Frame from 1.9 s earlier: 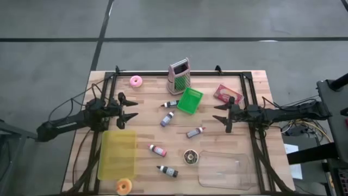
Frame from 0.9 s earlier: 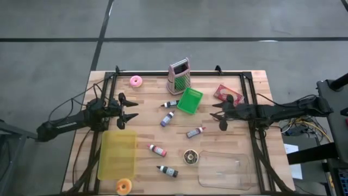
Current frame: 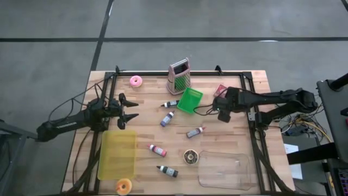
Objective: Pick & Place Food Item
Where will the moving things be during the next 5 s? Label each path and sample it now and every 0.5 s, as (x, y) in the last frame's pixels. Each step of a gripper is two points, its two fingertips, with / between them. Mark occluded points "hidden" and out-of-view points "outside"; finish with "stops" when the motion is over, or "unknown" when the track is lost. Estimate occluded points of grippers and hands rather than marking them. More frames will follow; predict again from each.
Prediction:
red snack packet: (228, 95) (228, 95) (228, 95) (228, 95) (229, 96) (227, 96) (222, 105) (217, 107) stops
robot's right gripper: (223, 107)/(226, 100) (226, 108)/(229, 101) (228, 108)/(231, 101) (230, 110)/(233, 103) (230, 105)/(232, 101) (229, 103)/(229, 103) (223, 109)/(223, 109) (216, 110)/(216, 110) (210, 113)/(210, 113) (195, 111)/(195, 111) (189, 108)/(189, 108)

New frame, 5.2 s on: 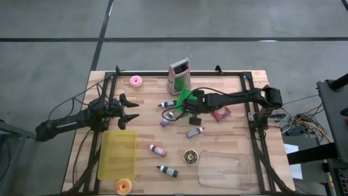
red snack packet: (217, 108) (217, 108) (217, 108) (217, 108) (217, 108) (216, 107) (216, 107) (214, 104) (206, 106) (201, 120) (207, 130)
robot's right gripper: (192, 107)/(192, 107) (211, 117)/(211, 116) (212, 116)/(213, 112) (212, 116)/(215, 108) (214, 118)/(217, 110) (215, 115)/(216, 111) (215, 112)/(215, 112) (214, 110)/(214, 110) (205, 113)/(205, 113) (202, 127)/(202, 127) (208, 138)/(208, 138)

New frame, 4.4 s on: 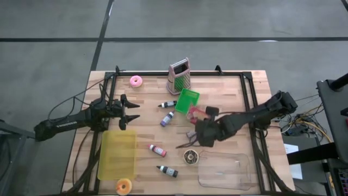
red snack packet: (200, 118) (206, 128) (212, 139) (218, 148) (219, 156) (218, 163) (218, 167) stops
robot's right gripper: (202, 124)/(202, 124) (207, 135)/(207, 135) (214, 147)/(214, 147) (220, 158)/(220, 158) (221, 162)/(221, 162) (222, 172)/(222, 172) (223, 177)/(223, 177) (222, 178)/(223, 178) (221, 178)/(222, 175) (219, 174)/(221, 166) (220, 171)/(222, 163)

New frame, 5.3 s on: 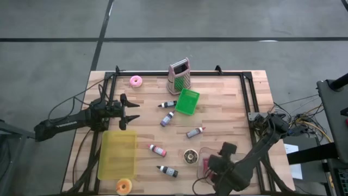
robot's left gripper: (140, 106)/(140, 116) (139, 111)/(136, 121) (141, 116)/(138, 126) (146, 115)/(145, 126) (150, 121)/(149, 132) (152, 130)/(150, 140) (153, 138)/(150, 148) (151, 144)/(148, 153) (153, 144)/(150, 153) (154, 144)/(152, 153) (153, 149)/(153, 150)
robot's right gripper: (214, 159)/(217, 151) (198, 140)/(201, 133) (193, 131)/(197, 125) (194, 122)/(196, 117) (182, 138)/(182, 130) (193, 131)/(194, 123) stops

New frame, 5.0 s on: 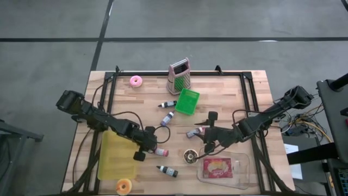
pink food coloring bottle: (159, 152) (159, 146) (159, 143) (160, 141) (161, 141) (162, 139) (159, 139) (154, 139) (149, 138) (135, 138) (124, 140)
robot's left gripper: (153, 149)/(153, 150) (152, 150)/(152, 150) (154, 147)/(152, 151) (158, 141)/(156, 150) (160, 141)/(160, 150) (162, 136)/(162, 145) (161, 138)/(161, 147) (152, 136)/(152, 141) (141, 128)/(141, 133) (128, 129)/(127, 133) (124, 132)/(123, 137)
robot's right gripper: (194, 132)/(195, 124) (194, 132)/(195, 124) (194, 132)/(195, 124) (194, 132)/(195, 124) (194, 132)/(195, 124) (194, 132)/(195, 124) (194, 132)/(195, 124) (194, 132)/(195, 124) (194, 132)/(195, 124) (183, 139)/(184, 130) (181, 135)/(182, 127)

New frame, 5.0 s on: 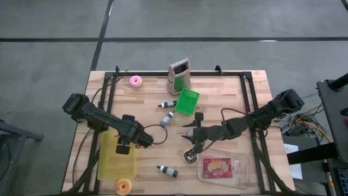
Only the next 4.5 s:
pink food coloring bottle: (124, 140) (118, 142) (112, 144) (108, 145) (111, 145) (115, 143) stops
robot's left gripper: (124, 132)/(123, 137) (109, 141)/(108, 146) (100, 143)/(99, 148) (105, 144)/(104, 149) (107, 142)/(105, 148) (107, 140)/(105, 148) (109, 139)/(107, 148) (104, 137)/(104, 146) (105, 135)/(104, 144) (140, 116)/(139, 127)

